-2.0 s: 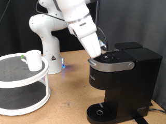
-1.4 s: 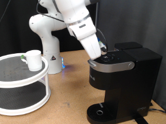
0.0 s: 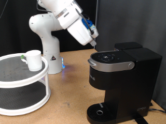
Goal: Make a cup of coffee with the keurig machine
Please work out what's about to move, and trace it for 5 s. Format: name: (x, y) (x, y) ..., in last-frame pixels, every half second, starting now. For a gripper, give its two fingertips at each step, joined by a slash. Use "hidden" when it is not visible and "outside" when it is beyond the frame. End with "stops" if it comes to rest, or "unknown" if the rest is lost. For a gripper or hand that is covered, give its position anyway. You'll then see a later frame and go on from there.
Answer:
robot gripper: (94, 45)/(94, 43) (80, 39)/(80, 37) (72, 35)/(72, 34) (63, 32)/(64, 30) (54, 29)/(55, 27) (44, 27)/(45, 26) (33, 25)/(34, 24) (22, 24)/(24, 22) (19, 31)/(21, 29) (18, 39)/(20, 37) (17, 48)/(22, 43)

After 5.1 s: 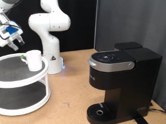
white mug with green-taped handle: (34, 60) (34, 60) (34, 60) (33, 60) (33, 60) (33, 60) (36, 56) (38, 52) (43, 51) (51, 56) (59, 60)
robot gripper: (17, 49)/(23, 44) (16, 52)/(24, 47) (18, 56)/(26, 49) (19, 57)/(25, 51) (20, 58)/(24, 54) (22, 58)/(24, 56) (24, 55)/(26, 52) (26, 51)/(28, 49) (31, 50)/(33, 48) (39, 54)/(41, 52) (46, 58)/(49, 56)

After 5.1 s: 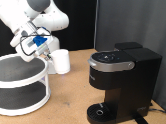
white mug with green-taped handle: (61, 61) (65, 70) (70, 78) (74, 85) (79, 88) (84, 90) (88, 93) (92, 95) (94, 98) (96, 102) (98, 106)
robot gripper: (48, 59)/(50, 57) (53, 67)/(55, 65) (58, 75)/(61, 73) (63, 82)/(65, 80) (67, 85)/(69, 82) (72, 87)/(74, 84) (76, 90)/(78, 87) (80, 92)/(82, 89) (82, 96)/(84, 93) (85, 99)/(87, 97) (84, 102)/(86, 95)

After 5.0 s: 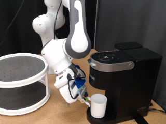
robot gripper: (84, 102)/(86, 95) (73, 101)/(79, 89) (66, 93)/(72, 80) (66, 91)/(72, 78) (67, 84)/(73, 71) (69, 79)/(74, 66) (72, 63)/(77, 52) (74, 46)/(78, 36) (77, 36)/(79, 27) (87, 33)/(85, 25) (97, 31)/(90, 24)

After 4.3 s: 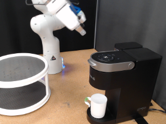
robot gripper: (84, 34)/(82, 26) (93, 32)/(88, 24) (102, 30)/(93, 23) (110, 29)/(98, 23) (111, 34)/(98, 28) (111, 40)/(99, 34) (111, 45)/(100, 40) (108, 49)/(103, 47) (108, 55)/(105, 54) (108, 57)/(105, 56) (108, 58)/(104, 56)

